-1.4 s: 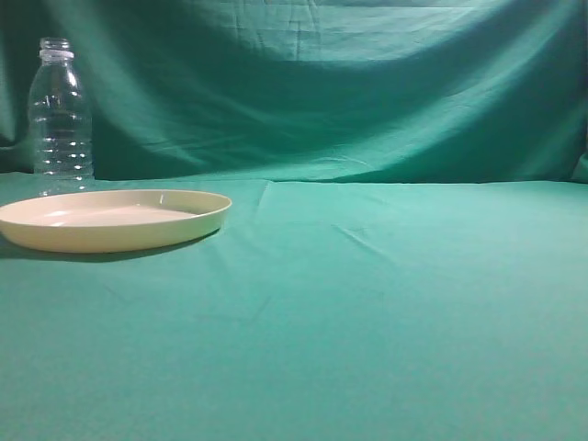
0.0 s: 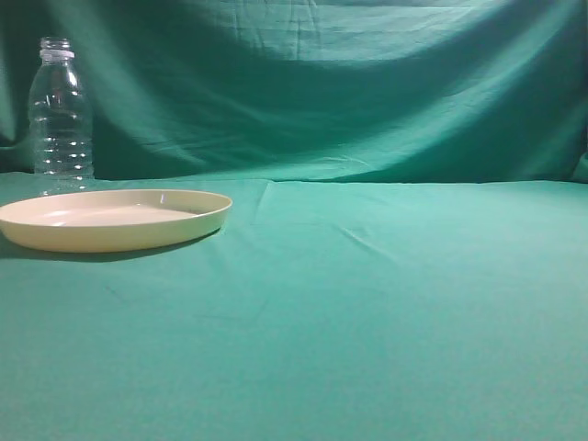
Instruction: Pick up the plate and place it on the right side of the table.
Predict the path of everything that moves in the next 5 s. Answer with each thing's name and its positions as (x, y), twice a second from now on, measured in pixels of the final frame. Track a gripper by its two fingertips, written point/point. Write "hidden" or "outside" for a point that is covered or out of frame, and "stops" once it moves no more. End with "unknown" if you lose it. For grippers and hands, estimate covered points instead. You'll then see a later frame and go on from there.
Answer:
cream round plate: (114, 220) (114, 220) (114, 220) (114, 220) (114, 220) (114, 220) (114, 220) (108, 212) (192, 150) (427, 51) (540, 135)
black robot gripper: outside outside outside outside outside (173, 162)/(246, 168) (183, 207)/(236, 209) (193, 195)/(219, 195) (206, 146)/(213, 144) outside outside

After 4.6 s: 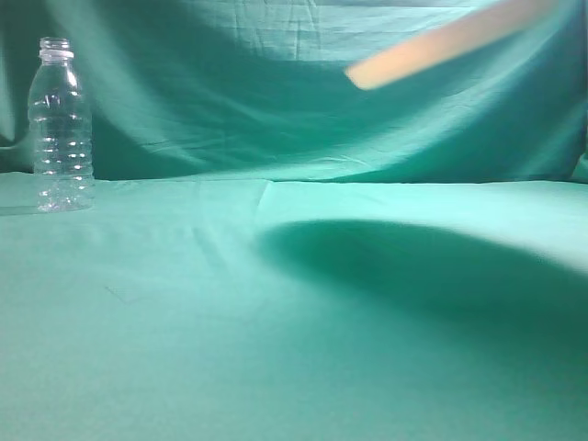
cream round plate: (455, 40) (543, 139) (560, 177) (578, 214) (584, 227) stops

